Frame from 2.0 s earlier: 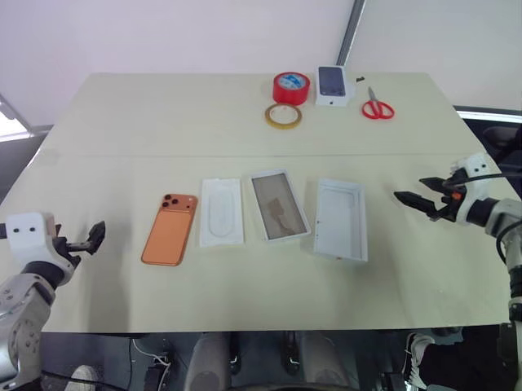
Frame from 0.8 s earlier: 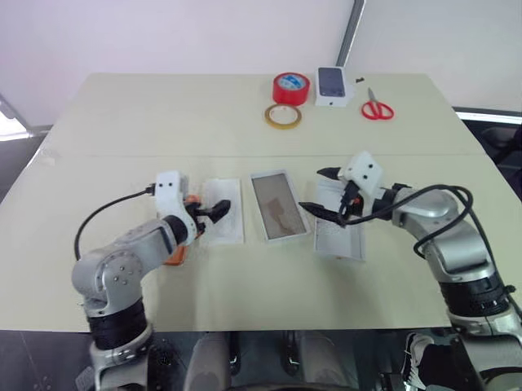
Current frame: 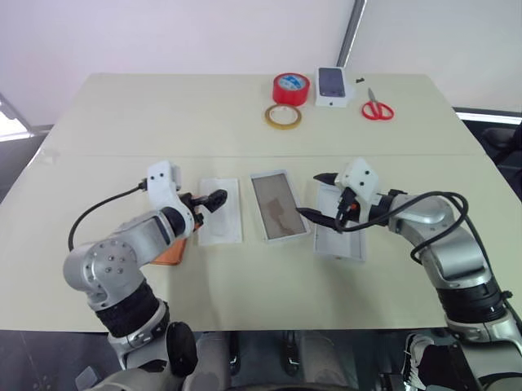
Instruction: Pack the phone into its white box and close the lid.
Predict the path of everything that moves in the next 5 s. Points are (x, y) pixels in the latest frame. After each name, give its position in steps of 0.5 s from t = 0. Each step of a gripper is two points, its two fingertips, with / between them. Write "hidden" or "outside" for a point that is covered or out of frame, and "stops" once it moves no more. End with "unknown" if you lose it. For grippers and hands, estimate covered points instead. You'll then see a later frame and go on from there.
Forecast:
white insert tray: (219, 211) (222, 211) (228, 210) (223, 200) (215, 182) (216, 173) (245, 185) (253, 200) (255, 203) (251, 202) (250, 209)
white box base with brown interior: (280, 206) (281, 206) (285, 206) (285, 206) (276, 209) (258, 208) (256, 209) (258, 209) (255, 207) (250, 205) (250, 211)
left gripper: (227, 191)/(210, 207) (230, 202)/(217, 213) (223, 208)/(219, 221) (210, 201)/(216, 208) (202, 185)/(207, 193) (202, 176)/(206, 187) (230, 187)/(234, 199) (240, 199)/(246, 209) (250, 199)/(248, 211) (258, 195)/(241, 208) (225, 172)/(208, 185)
right gripper: (296, 209)/(313, 177) (288, 222)/(301, 187) (286, 231)/(296, 191) (281, 256)/(283, 217) (268, 250)/(274, 226) (246, 244)/(255, 230) (292, 213)/(301, 187) (295, 213)/(304, 187) (293, 216)/(302, 191) (293, 213)/(303, 188) (272, 187)/(274, 183)

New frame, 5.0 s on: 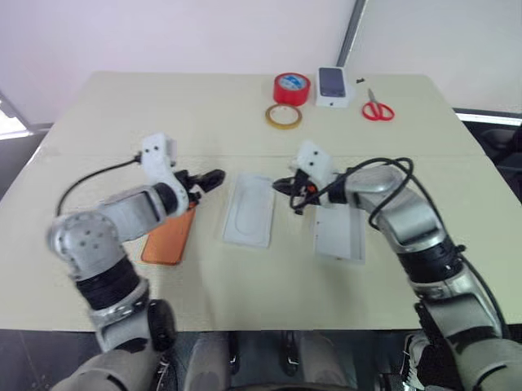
orange phone: (170, 229) (168, 229) (163, 230) (166, 228) (173, 227) (184, 225) (186, 222) (188, 220) (189, 218) (201, 208) (230, 202)
left gripper: (225, 172)/(208, 185) (184, 219)/(157, 206) (160, 219)/(132, 215) (161, 224)/(139, 234) (185, 226)/(160, 236) (192, 223)/(172, 235) (191, 220)/(176, 231) (191, 217)/(180, 227) (190, 215)/(184, 223) (202, 206)/(197, 212) (231, 199)/(226, 205)
right gripper: (272, 187)/(274, 183) (248, 198)/(250, 194) (226, 193)/(227, 189) (194, 227)/(196, 223) (189, 235)/(191, 231) (197, 232)/(198, 229) (198, 230)/(199, 227) (201, 224)/(203, 221) (204, 218)/(206, 214) (229, 205)/(230, 201) (271, 199)/(272, 196)

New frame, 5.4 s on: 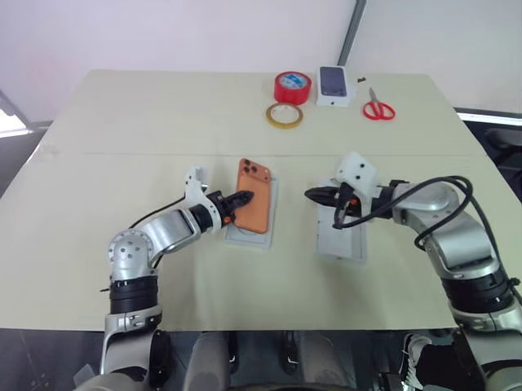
orange phone: (253, 196) (255, 205) (253, 207) (250, 209) (252, 209) (257, 211) (279, 218) (302, 226) (317, 231) stops
white insert tray: (251, 210) (251, 210) (250, 210) (250, 210) (251, 210) (257, 212) (279, 219) (301, 227) (317, 232) stops
white box base with brown interior: (251, 212) (251, 212) (250, 212) (250, 212) (251, 212) (257, 213) (279, 221) (301, 228) (317, 233) stops
white box lid with phone picture: (342, 221) (342, 221) (340, 221) (339, 220) (341, 221) (343, 222) (356, 226) (369, 230) (379, 234) (381, 233) (378, 225)
left gripper: (254, 193)/(249, 200) (257, 201)/(252, 206) (260, 196)/(251, 204) (233, 188)/(223, 194) (209, 194)/(206, 198) (236, 206)/(234, 210) (256, 208)/(254, 212) (275, 211)/(274, 214) (276, 217)/(275, 220) (271, 224)/(270, 226) (274, 224)/(272, 226)
right gripper: (305, 194)/(306, 191) (306, 198)/(308, 195) (307, 202)/(308, 200) (304, 204)/(305, 201) (288, 204)/(289, 202) (280, 206)/(281, 203) (305, 208)/(306, 204) (330, 209)/(332, 204) (345, 211)/(349, 209) (349, 220)/(355, 222) (350, 226)/(352, 222)

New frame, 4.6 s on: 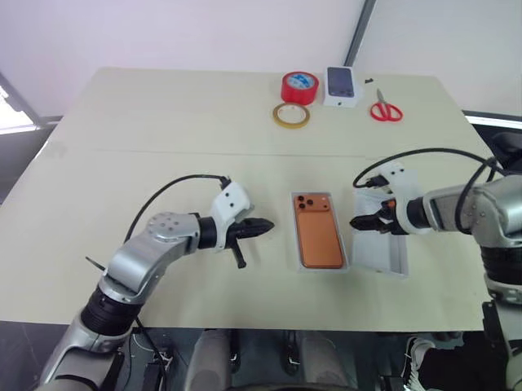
white box lid with phone picture: (380, 233) (378, 223) (323, 167) (263, 209) (281, 220) (313, 229) (314, 228) (317, 228) stops
left gripper: (274, 224)/(272, 226) (274, 224)/(272, 226) (241, 203)/(240, 205) (237, 200)/(236, 203) (269, 221)/(268, 223) (295, 224)/(294, 226) (290, 228)/(289, 230) (290, 231)/(289, 233) (296, 227)/(295, 229) (297, 225)/(295, 228) (305, 217)/(303, 219)
right gripper: (350, 222)/(356, 225) (350, 227)/(352, 221) (307, 166)/(311, 168) (253, 208)/(257, 210) (282, 212)/(286, 215) (324, 195)/(327, 197) (331, 210)/(334, 209) (339, 222)/(341, 219) (346, 226)/(348, 224) (346, 231)/(348, 229) (343, 253)/(345, 250)

